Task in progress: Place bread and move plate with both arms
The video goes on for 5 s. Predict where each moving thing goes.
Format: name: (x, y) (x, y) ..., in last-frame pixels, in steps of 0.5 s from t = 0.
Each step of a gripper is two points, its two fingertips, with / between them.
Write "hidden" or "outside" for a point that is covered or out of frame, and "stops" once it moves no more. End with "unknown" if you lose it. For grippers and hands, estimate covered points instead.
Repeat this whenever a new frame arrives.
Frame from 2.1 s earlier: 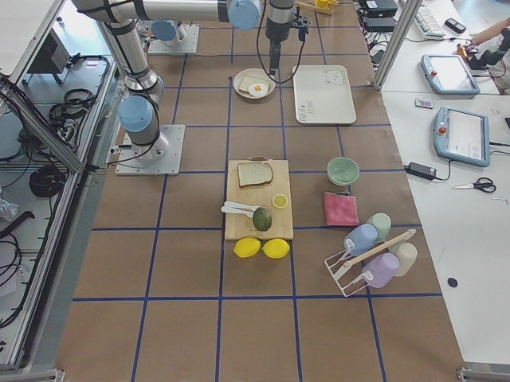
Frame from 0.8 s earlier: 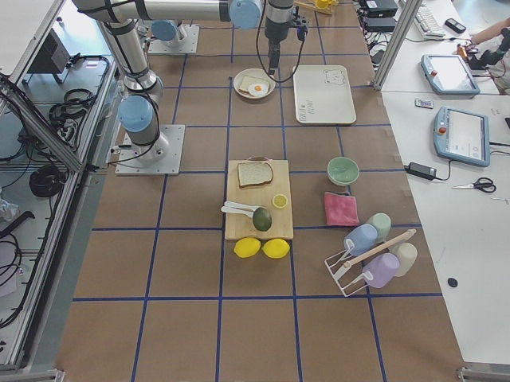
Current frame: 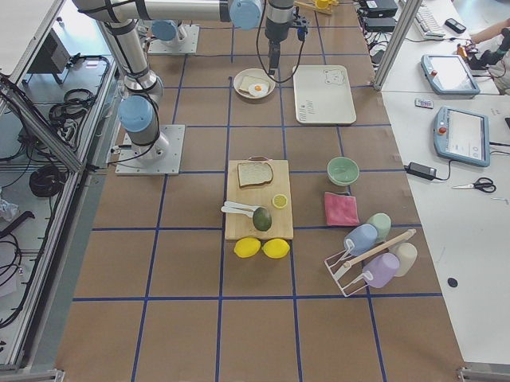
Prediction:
robot's right gripper: (271, 58)/(271, 74) (272, 59)/(271, 75) (272, 60)/(271, 76) (272, 61)/(271, 77) (276, 89)/(273, 105) (280, 116)/(274, 131) (278, 143)/(271, 156) (275, 154)/(268, 165) (272, 162)/(265, 172) (268, 163)/(262, 172) (266, 165)/(262, 170)

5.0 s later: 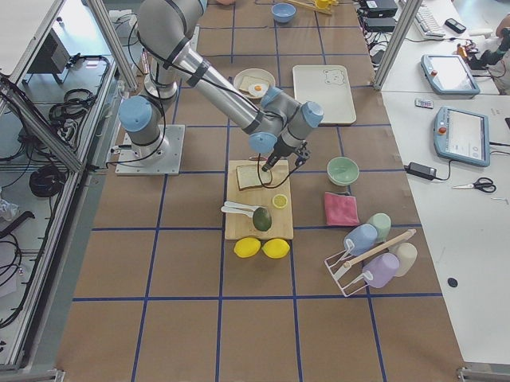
bread slice with brown crust: (254, 176) (253, 177) (256, 173) (260, 162) (268, 128) (263, 91) (259, 79) (255, 78) stops
robot's right gripper: (266, 165)/(262, 171) (264, 168)/(264, 168) (265, 164)/(265, 164) (271, 150)/(270, 150) (280, 113)/(279, 113) (275, 75)/(275, 75) (270, 57)/(269, 57) (265, 58)/(265, 58) (263, 64)/(262, 64) (264, 68)/(263, 68) (273, 68)/(265, 70)

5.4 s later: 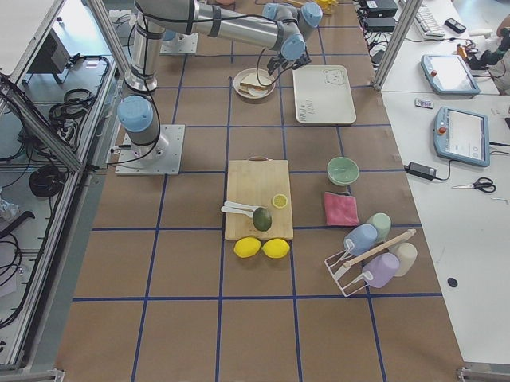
robot's left gripper: outside outside outside outside outside (265, 15)/(266, 25) (248, 45)/(252, 56) (245, 55)/(250, 64) (247, 62)/(252, 70) (249, 67)/(250, 70) (250, 68)/(250, 68)
robot's right gripper: (283, 67)/(270, 73) (291, 61)/(281, 75) (282, 55)/(279, 72) (281, 64)/(280, 78) (280, 63)/(280, 78) (280, 62)/(280, 77) (279, 59)/(279, 75) stops

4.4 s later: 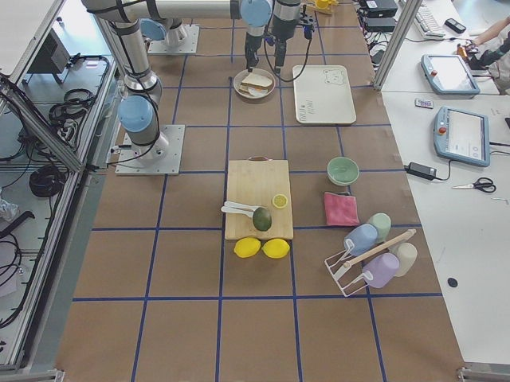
bread slice with brown crust: (257, 80) (259, 79) (264, 77) (273, 76) (291, 71) (309, 67) (318, 73) (326, 80) stops
round cream plate: (254, 84) (256, 82) (260, 81) (269, 80) (287, 75) (305, 69) (313, 76) (322, 83) stops
fried egg: (258, 89) (261, 88) (265, 87) (275, 86) (293, 81) (311, 76) (319, 82) (327, 89) stops
pale bread slice: (253, 84) (255, 84) (260, 83) (269, 82) (287, 77) (305, 72) (313, 79) (321, 85) stops
robot's left gripper: (249, 67)/(250, 70) (249, 68)/(250, 69) (253, 65)/(253, 66) (262, 62)/(263, 63) (273, 59)/(273, 60) (295, 57)/(296, 57) (309, 67)/(310, 67) (312, 71)/(312, 71) (311, 72)/(312, 72) (310, 64)/(316, 67) (302, 42)/(309, 47)

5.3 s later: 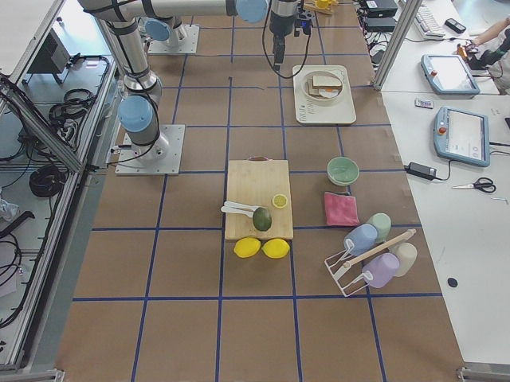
robot's left gripper: (291, 29)/(297, 35) (271, 8)/(274, 16) outside/(273, 1) outside outside stops

